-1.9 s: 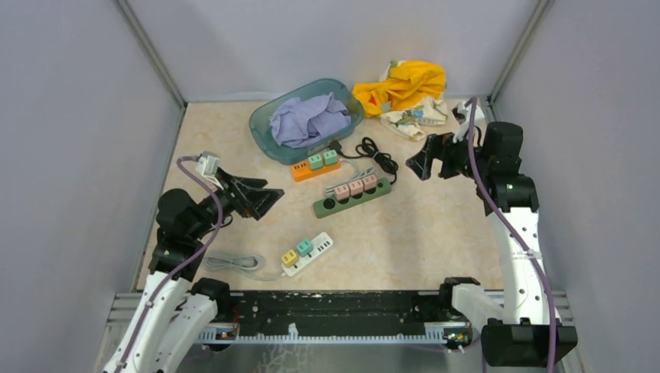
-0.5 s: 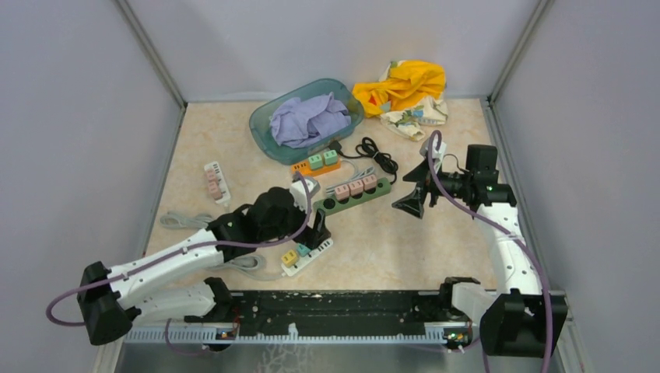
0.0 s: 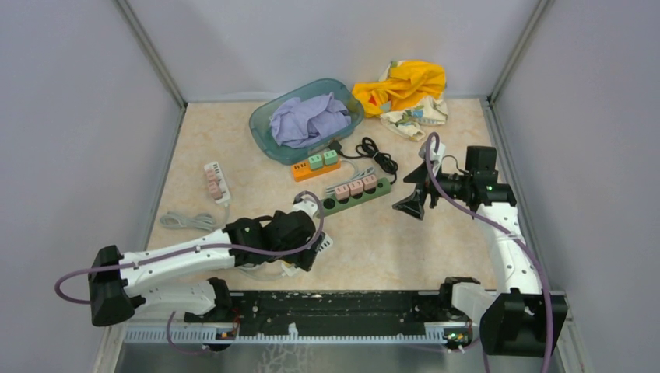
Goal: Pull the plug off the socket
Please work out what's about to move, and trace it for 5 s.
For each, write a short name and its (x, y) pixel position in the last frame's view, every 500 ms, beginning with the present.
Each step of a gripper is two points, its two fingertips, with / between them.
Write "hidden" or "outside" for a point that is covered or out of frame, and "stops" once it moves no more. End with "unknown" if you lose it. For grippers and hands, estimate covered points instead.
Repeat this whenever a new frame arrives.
white power strip: (307, 253) (307, 253) (307, 253) (314, 252) (350, 249) (377, 246) stops
robot's left gripper: (287, 244)/(314, 258) (287, 244)/(312, 258) (283, 258)/(308, 271) (293, 259)/(309, 268) (343, 249)/(351, 264) (358, 236)/(371, 262) (339, 228)/(354, 257) (330, 235)/(344, 263) (329, 238)/(343, 267) (330, 242)/(342, 269) (339, 244)/(350, 270)
robot's right gripper: (393, 204)/(403, 180) (393, 206)/(404, 181) (394, 206)/(404, 181) (394, 206)/(404, 181) (393, 209)/(403, 183) (394, 212)/(403, 186) (394, 215)/(402, 188) (394, 230)/(396, 198) (390, 240)/(389, 209) (376, 249)/(372, 226) (373, 248)/(371, 234)

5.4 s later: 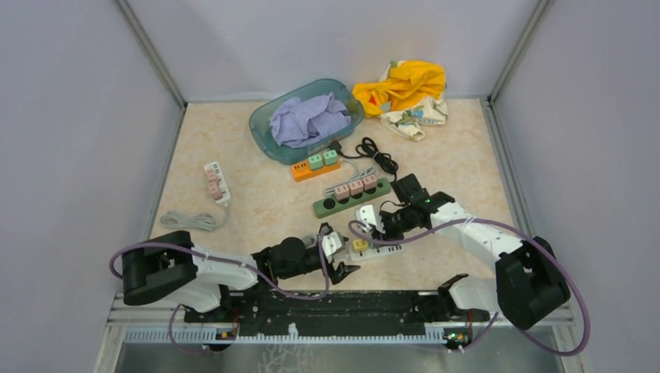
teal plug: (376, 243) (376, 247) (376, 248) (374, 248) (374, 249) (373, 251) (374, 246) (376, 240) (379, 233) (382, 217) (397, 198)
robot's left gripper: (350, 241)/(360, 266) (359, 244)/(364, 260) (364, 248)/(366, 255) (360, 246)/(363, 254) (360, 248)/(363, 255) (359, 247)/(362, 254) (359, 245)/(362, 253) (359, 246)/(362, 253) (359, 246)/(362, 253) (357, 245)/(363, 257) (353, 236)/(365, 264)
robot's right gripper: (373, 245)/(371, 238) (373, 250)/(371, 244) (373, 251)/(371, 245) (371, 249)/(369, 242) (367, 253)/(365, 246) (370, 254)/(368, 247) (370, 251)/(368, 244) (373, 243)/(372, 237) (376, 237)/(375, 230) (378, 219)/(378, 213) (383, 206)/(385, 200)

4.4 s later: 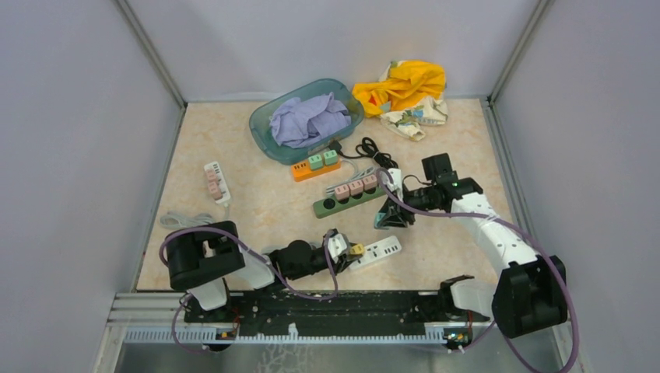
teal plug: (381, 219) (395, 201) (410, 182) (421, 166) (425, 159) (426, 162) (427, 165) (428, 165) (428, 165) hidden hidden
robot's left gripper: (358, 246)/(362, 255) (353, 237)/(365, 265) (350, 232)/(363, 260) (338, 233)/(352, 260) (331, 235)/(346, 260) (330, 235)/(346, 260) (327, 235)/(342, 260) (325, 238)/(339, 263) (326, 239)/(339, 265) (327, 234)/(339, 261) (322, 232)/(335, 260)
robot's right gripper: (377, 222)/(378, 215) (382, 209)/(383, 203) (400, 186)/(403, 182) (421, 159)/(425, 158) (427, 152)/(431, 153) (425, 155)/(428, 157) (422, 157)/(433, 163) (432, 153)/(447, 155) (420, 148)/(433, 133) (392, 201)/(395, 171) (373, 242)/(364, 210)

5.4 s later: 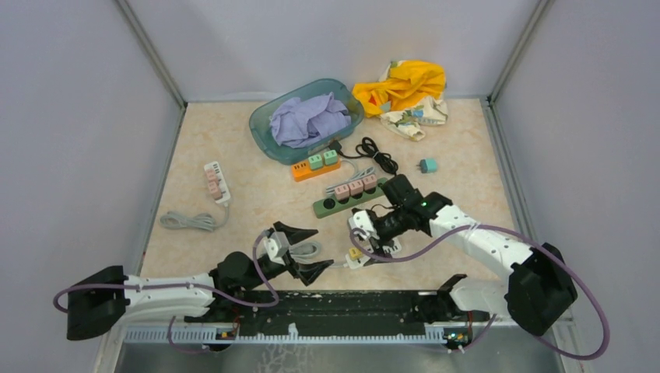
robot's left gripper: (318, 231)/(333, 259) (317, 230)/(332, 257) (318, 229)/(334, 256) (328, 244)/(341, 271) (342, 243)/(353, 269) (352, 248)/(360, 268) stops
robot's right gripper: (363, 264)/(351, 235) (353, 260)/(346, 243) (353, 257)/(349, 250) (354, 253)/(352, 245) stops

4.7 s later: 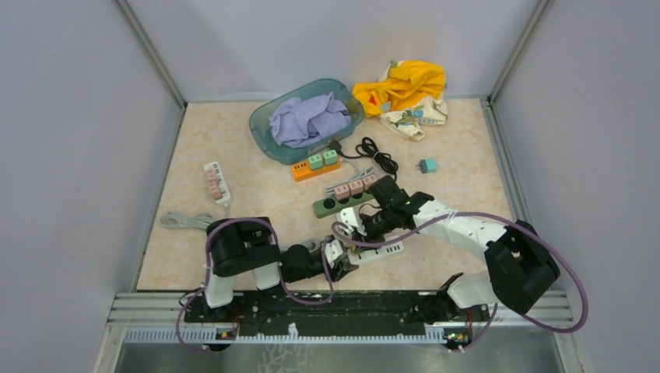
yellow plug: (358, 246) (358, 246) (358, 246) (358, 246) (362, 244) (377, 228) (397, 203) (418, 178) (424, 180) (431, 182) (433, 181)
robot's left gripper: (351, 251)/(357, 265) (352, 251)/(358, 265) (352, 251)/(358, 265) (352, 251)/(358, 264) (352, 251)/(358, 264) (352, 251)/(358, 264) (351, 240)/(362, 264) (349, 233)/(361, 260) (341, 233)/(354, 260) (330, 236)/(344, 262) (329, 233)/(343, 259)
robot's right gripper: (354, 250)/(352, 243) (356, 251)/(353, 244) (353, 250)/(351, 243) (355, 251)/(352, 244) (360, 247)/(358, 240) (367, 235)/(366, 228) (381, 201)/(383, 194) (412, 169)/(418, 167) (429, 174)/(435, 175) (426, 171)/(437, 176) (432, 166)/(447, 170)

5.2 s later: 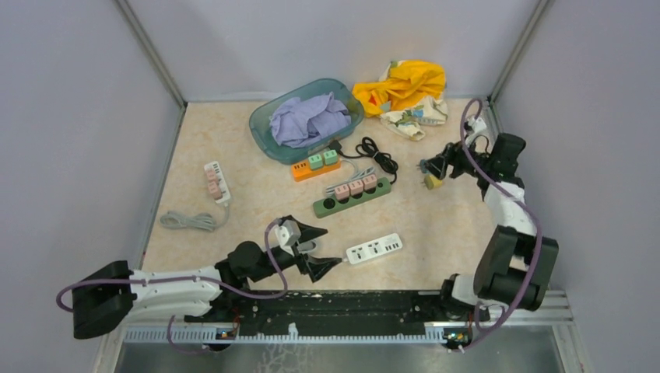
white power strip: (374, 248) (374, 248) (374, 248) (374, 248) (378, 245) (392, 233) (409, 217) (426, 201) (445, 185) (455, 165) (461, 148)
robot's left gripper: (328, 231)/(341, 257) (327, 225)/(343, 244) (309, 227)/(332, 241) (299, 223)/(323, 235) (299, 221)/(322, 234) (296, 216)/(319, 229) (296, 216)/(319, 230) (297, 218)/(319, 231) stops
robot's right gripper: (421, 163)/(434, 157) (376, 251)/(368, 219) (367, 266)/(355, 238) (365, 264)/(358, 248) (367, 261)/(360, 247) (378, 246)/(373, 231) (393, 225)/(392, 209) (412, 203)/(416, 188) (428, 184)/(436, 171) (438, 158)/(448, 146) (440, 139)/(452, 129)

